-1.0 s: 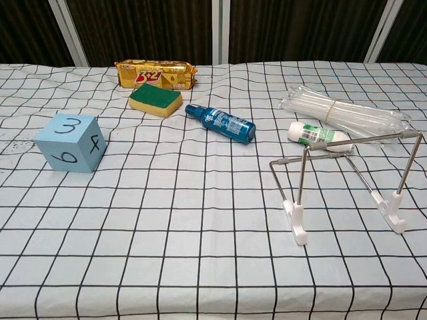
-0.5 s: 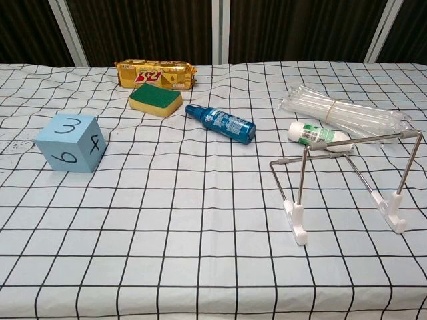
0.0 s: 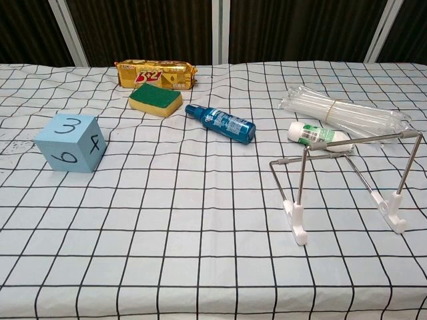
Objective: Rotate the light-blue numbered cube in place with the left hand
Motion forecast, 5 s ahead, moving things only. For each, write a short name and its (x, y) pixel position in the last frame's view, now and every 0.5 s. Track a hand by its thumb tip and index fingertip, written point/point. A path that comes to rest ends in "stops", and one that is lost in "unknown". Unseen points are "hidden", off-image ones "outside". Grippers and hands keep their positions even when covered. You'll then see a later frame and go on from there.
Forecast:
light-blue numbered cube: (71, 142) (71, 142) (71, 142) (71, 142) (71, 139) (73, 134) (77, 128) (79, 124) (84, 121) stops
left robot hand: outside outside (0, 189)/(39, 153) (20, 200)/(63, 163) (12, 181)/(49, 150) (11, 162)/(46, 136) (18, 140)/(51, 119) (25, 125)/(55, 107) (36, 111)/(68, 97) (48, 95)/(80, 81) (78, 97)/(106, 85)

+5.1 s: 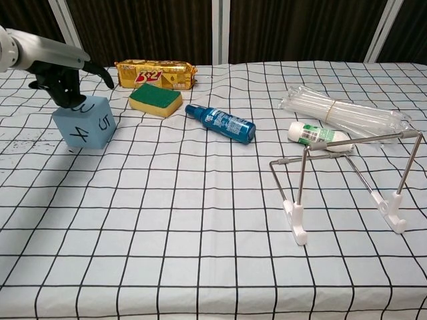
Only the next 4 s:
light-blue numbered cube: (85, 121) (84, 122) (80, 128) (78, 134) (77, 138) stops
left robot hand: (85, 98)/(112, 87) (85, 106)/(108, 102) (89, 109)/(105, 115) (89, 115)/(100, 124) (85, 125)/(95, 135) (78, 125)/(88, 137) (68, 107)/(77, 119) outside outside

